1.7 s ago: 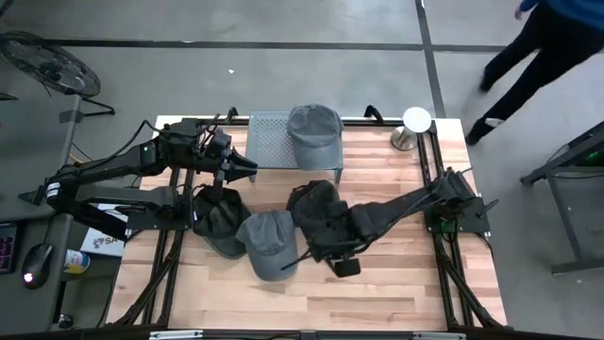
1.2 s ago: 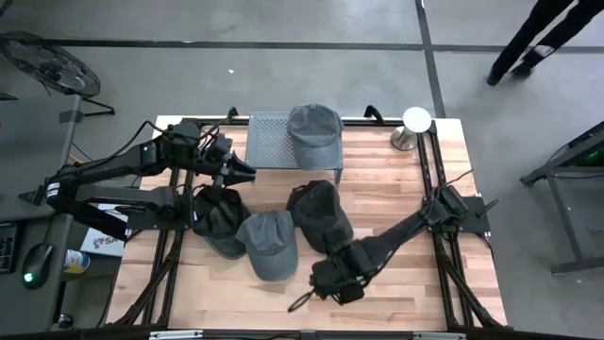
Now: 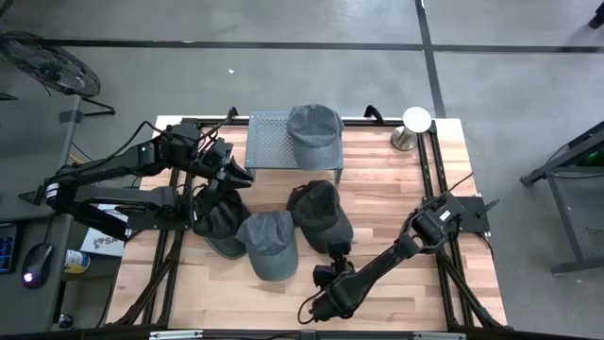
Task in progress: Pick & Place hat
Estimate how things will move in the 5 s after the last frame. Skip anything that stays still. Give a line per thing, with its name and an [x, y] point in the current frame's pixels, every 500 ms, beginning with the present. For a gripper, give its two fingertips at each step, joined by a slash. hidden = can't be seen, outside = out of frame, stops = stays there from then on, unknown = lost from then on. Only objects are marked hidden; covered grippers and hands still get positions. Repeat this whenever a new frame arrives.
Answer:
robot's right gripper: [338, 257]/[336, 245] [334, 245]/[333, 233] [328, 240]/[327, 230] [328, 237]/[328, 233] [333, 256]/[333, 256] [334, 268]/[334, 268] [330, 290]/[337, 288] [297, 271]/[307, 267] [299, 262]/[306, 255] [312, 217]/[324, 209] [311, 209]/[325, 203]

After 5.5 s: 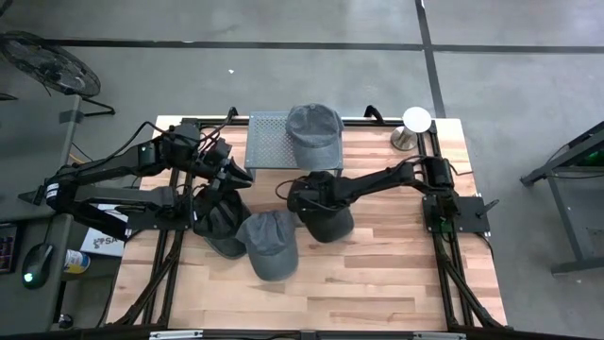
black baseball cap: [321, 207] [327, 220] [330, 224] [333, 225] [326, 214] [315, 207] [313, 205] [314, 205] stops
robot's left gripper: [252, 180]/[251, 186] [252, 180]/[251, 185] [252, 180]/[251, 185] [253, 175]/[253, 180] [259, 167]/[259, 168] [273, 172]/[274, 173] [280, 179]/[283, 180] [285, 182]/[291, 185] [283, 186]/[290, 189] [290, 189]/[298, 192] [293, 190]/[296, 190]
robot's right gripper: [313, 206]/[325, 201] [321, 225]/[329, 220] [326, 233]/[327, 232] [324, 220]/[324, 220] [319, 206]/[319, 206] [307, 196]/[307, 196] stops

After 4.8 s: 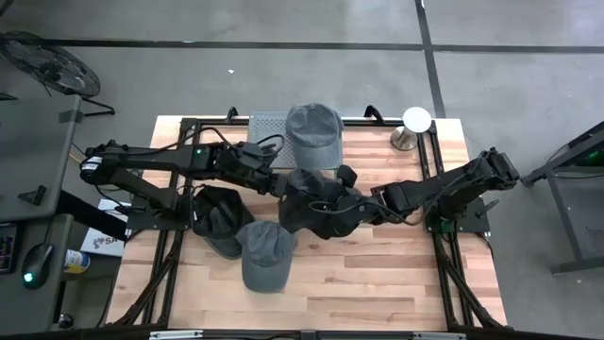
black baseball cap: [317, 203] [317, 203] [288, 208] [260, 213] [254, 225] [257, 228] [268, 232] [289, 242] [293, 245] [298, 247] [302, 250]
robot's left gripper: [291, 189]/[297, 190] [293, 190]/[295, 191] [285, 197]/[286, 198] [253, 203]/[253, 205] [250, 212]/[250, 214] [254, 220]/[254, 222] [278, 227]/[278, 229] [289, 234]/[289, 236] [297, 234]/[297, 236] [300, 229]/[300, 231] [301, 227]/[301, 229]
robot's right gripper: [307, 195]/[307, 195] [307, 195]/[307, 195] [318, 203]/[319, 195] [331, 202]/[333, 193] [305, 221]/[304, 210] [297, 216]/[294, 198] [300, 220]/[295, 199] [306, 225]/[298, 206] [309, 233]/[299, 215] [317, 246]/[311, 237] [314, 252]/[314, 252]

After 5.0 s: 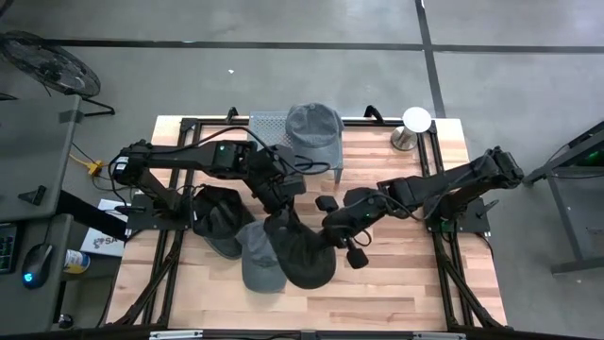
black baseball cap: [302, 250] [303, 248] [303, 249] [303, 242] [304, 230] [305, 219] [307, 219] [307, 216] [306, 217] [307, 231] [308, 240]
robot's left gripper: [301, 227]/[301, 229] [302, 220]/[301, 229] [295, 213]/[292, 223] [297, 205]/[294, 222] [292, 194]/[300, 202] [294, 189]/[303, 197] [296, 183]/[306, 192] [293, 181]/[310, 192] [296, 183]/[315, 193] [298, 189]/[313, 200] [302, 210]/[301, 228]
robot's right gripper: [314, 252]/[314, 252] [313, 250]/[313, 250] [311, 250]/[311, 250] [310, 247]/[310, 247] [309, 228]/[309, 228] [307, 218]/[307, 218] [308, 218]/[308, 218] [306, 209]/[306, 209] [305, 210]/[305, 210] [307, 222]/[307, 222] [312, 236]/[312, 236]

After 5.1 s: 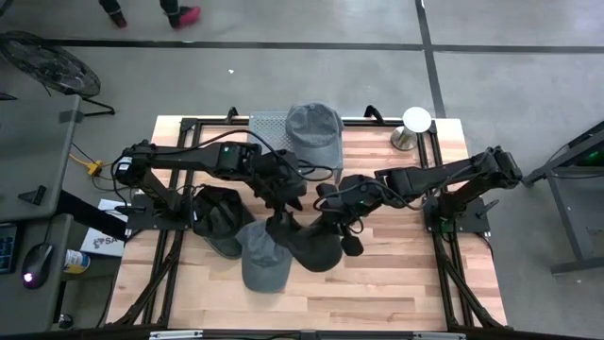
black baseball cap: [308, 242] [306, 238] [308, 240] [308, 240] [306, 237] [302, 235] [285, 228] [256, 195] [269, 164] [262, 136] [262, 133]
robot's left gripper: [301, 213]/[300, 231] [296, 218]/[294, 234] [295, 213]/[295, 230] [299, 215]/[299, 228] [298, 222]/[298, 224] [295, 222]/[295, 224] [284, 218]/[284, 220] [259, 184]/[260, 186] [265, 148]/[264, 150] [259, 122]/[259, 124] [254, 111]/[254, 113]
robot's right gripper: [312, 236]/[312, 236] [313, 234]/[313, 234] [311, 234]/[311, 234] [311, 234]/[311, 234] [311, 234]/[311, 234] [311, 231]/[310, 230] [317, 217]/[316, 205] [325, 206]/[326, 194] [324, 198]/[327, 186] [324, 189]/[328, 178] [324, 187]/[328, 176]

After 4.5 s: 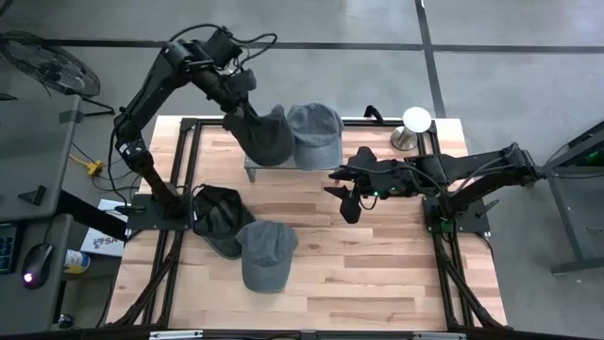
black baseball cap: [262, 136] [262, 133] [261, 135] [259, 143] [262, 149] [266, 144] [268, 136] stops
robot's left gripper: [259, 122]/[259, 124] [254, 111]/[254, 113] [258, 121]/[257, 122] [257, 130]/[257, 132] [264, 126]/[264, 128] [268, 116]/[268, 118] [272, 106]/[272, 109] [272, 104]/[272, 107] [271, 102]/[272, 111] [270, 98]/[271, 110] [254, 90]/[258, 102]
robot's right gripper: [324, 189]/[328, 178] [324, 187]/[328, 176] [324, 185]/[329, 175] [327, 187]/[332, 176] [328, 183]/[333, 171] [328, 178]/[334, 167] [328, 172]/[334, 161] [317, 164]/[323, 154] stops

